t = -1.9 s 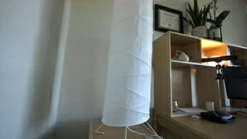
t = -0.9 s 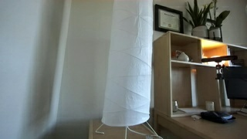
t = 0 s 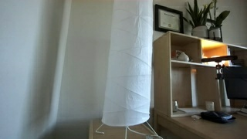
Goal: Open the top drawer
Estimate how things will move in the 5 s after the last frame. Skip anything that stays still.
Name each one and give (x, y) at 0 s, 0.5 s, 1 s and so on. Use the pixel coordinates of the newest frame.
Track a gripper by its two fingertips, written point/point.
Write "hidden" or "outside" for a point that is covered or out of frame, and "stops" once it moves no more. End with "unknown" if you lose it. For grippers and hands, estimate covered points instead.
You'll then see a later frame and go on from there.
black two-finger robot gripper: outside outside outside outside outside outside outside outside outside (217, 131)/(245, 137) (219, 135)/(245, 137)

